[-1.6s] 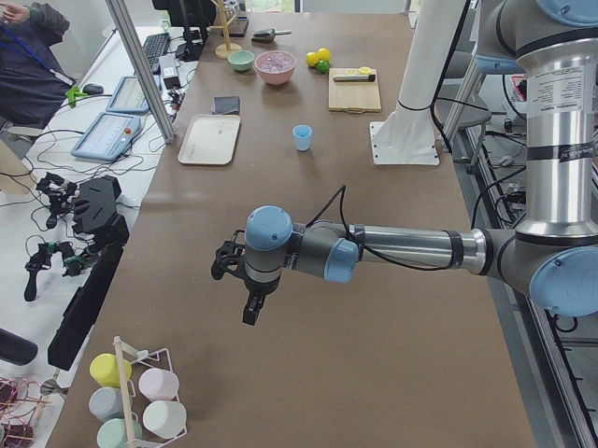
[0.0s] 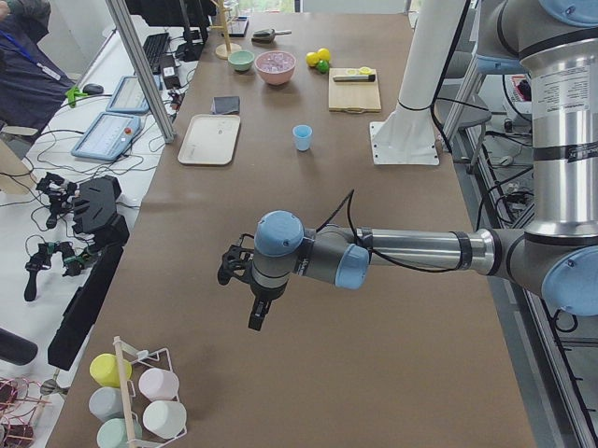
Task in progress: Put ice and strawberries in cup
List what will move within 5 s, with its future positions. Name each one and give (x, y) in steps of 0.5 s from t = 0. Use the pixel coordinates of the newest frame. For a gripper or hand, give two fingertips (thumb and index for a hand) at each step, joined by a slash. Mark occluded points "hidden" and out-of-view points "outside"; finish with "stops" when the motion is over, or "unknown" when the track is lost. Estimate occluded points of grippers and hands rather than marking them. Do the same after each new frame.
hand on the right: outside outside outside outside outside outside outside outside (42, 47)/(47, 41) (54, 66)/(59, 65) (67, 87)/(72, 90)
robot's right gripper: (297, 4)/outside (297, 4)/outside (299, 4)/outside (300, 3)/outside (298, 2)/outside (298, 5)/outside (293, 9)/(292, 2) (278, 18)/(276, 11) (271, 41)/(270, 33) (269, 61)/(269, 53) (268, 65)/(271, 58)

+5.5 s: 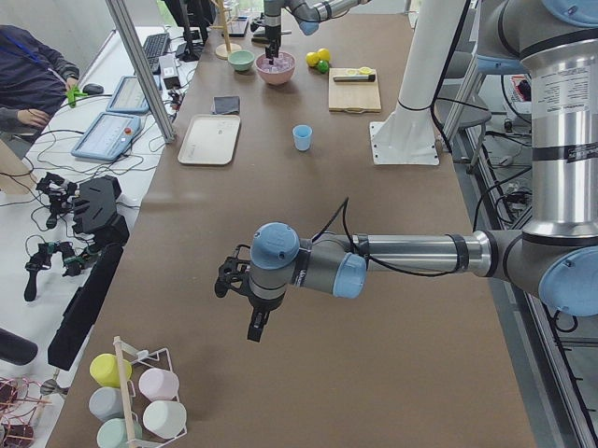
clear ice cube: (277, 69) (277, 69) (277, 69) (277, 69) (277, 70) (279, 74) (283, 83) (287, 92) (294, 103) (304, 118) (310, 126)
hand on the left: (43, 113)/(50, 119) (57, 99)/(64, 105) (71, 86)/(79, 91) (76, 79)/(83, 84) (81, 72)/(88, 77) (86, 71)/(92, 75) (89, 75)/(95, 79) (92, 79)/(98, 83) (93, 82)/(100, 87) stops
hand on the right: (67, 86)/(72, 90) (69, 86)/(74, 91) (70, 87)/(76, 91) (73, 82)/(79, 87) (77, 78)/(82, 82) (79, 76)/(84, 79) outside outside outside outside outside
robot's right gripper: (271, 67)/(276, 61) (274, 73)/(279, 67) (275, 75)/(279, 69) (275, 75)/(279, 69) (276, 76)/(280, 70) (275, 74)/(277, 71) (271, 66)/(273, 64) (275, 80)/(275, 79) (300, 109)/(301, 108) (311, 127)/(311, 124) (307, 130)/(307, 128)

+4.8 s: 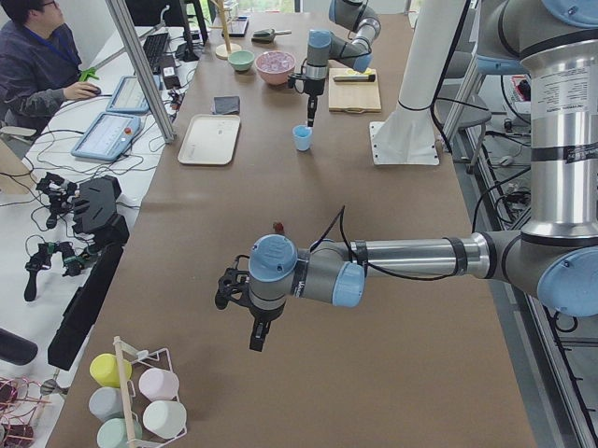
robot's left gripper: (258, 343)/(269, 310) (256, 345)/(266, 311) (250, 345)/(261, 311) (247, 344)/(258, 310) (244, 341)/(255, 308) (240, 338)/(252, 305) (233, 338)/(246, 305) stops
robot's right gripper: (309, 130)/(310, 128) (304, 132)/(305, 128) (303, 129)/(305, 121) (289, 96)/(292, 88) (277, 78)/(278, 69) (274, 67)/(272, 57) (272, 63)/(270, 52) (268, 57)/(266, 45) (266, 61)/(263, 50) stops

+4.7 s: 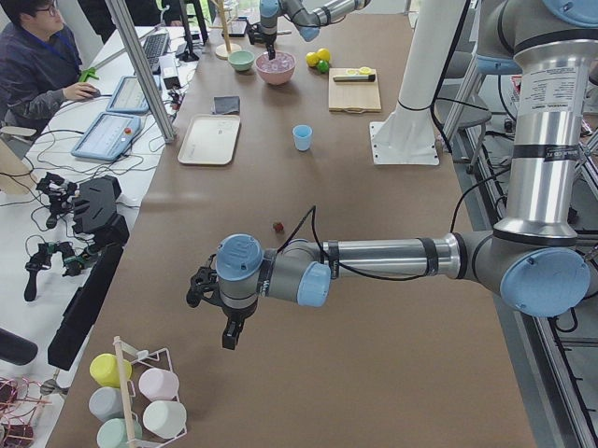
robot's left gripper: (234, 342)/(246, 308) (234, 342)/(246, 309) (233, 343)/(245, 309) (234, 345)/(246, 311) (235, 349)/(248, 315) (236, 350)/(249, 316) (238, 351)/(250, 318) stops

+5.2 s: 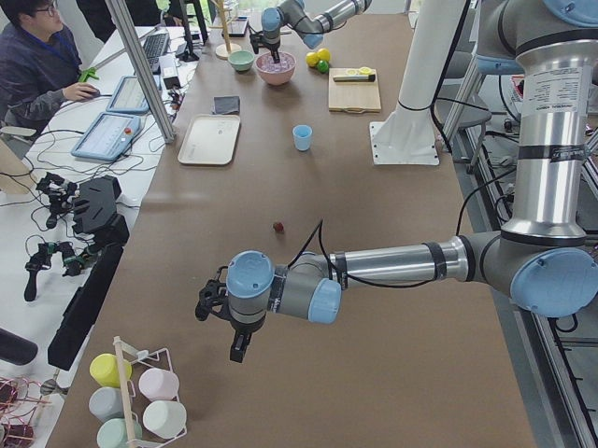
clear ice cube: (278, 63) (278, 63) (278, 63) (278, 63) (279, 62) (280, 61) (282, 60) (291, 77) (304, 105) (308, 122) (304, 126)
robot's right gripper: (275, 65)/(272, 53) (277, 65)/(273, 53) (277, 65)/(274, 55) (278, 65)/(274, 55) (276, 62)/(275, 58) (274, 58)/(273, 54) (278, 55)/(277, 51) (288, 82)/(288, 79) (307, 109)/(307, 107) (307, 125)/(307, 123) (302, 132)/(302, 129)

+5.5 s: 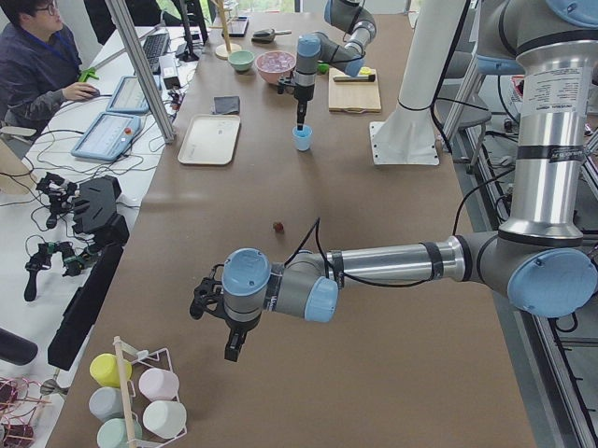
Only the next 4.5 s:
robot's left gripper: (235, 352)/(247, 318) (235, 352)/(247, 318) (235, 352)/(247, 318) (233, 350)/(246, 316) (232, 349)/(245, 315) (229, 347)/(242, 314) (224, 348)/(237, 314) stops
robot's right gripper: (299, 133)/(300, 127) (290, 115)/(292, 106) (273, 82)/(273, 72) (266, 64)/(262, 52) (263, 57)/(257, 43) (267, 62)/(262, 48) (269, 65)/(266, 55) (274, 67)/(271, 57) (274, 67)/(272, 60) (271, 62)/(270, 58)

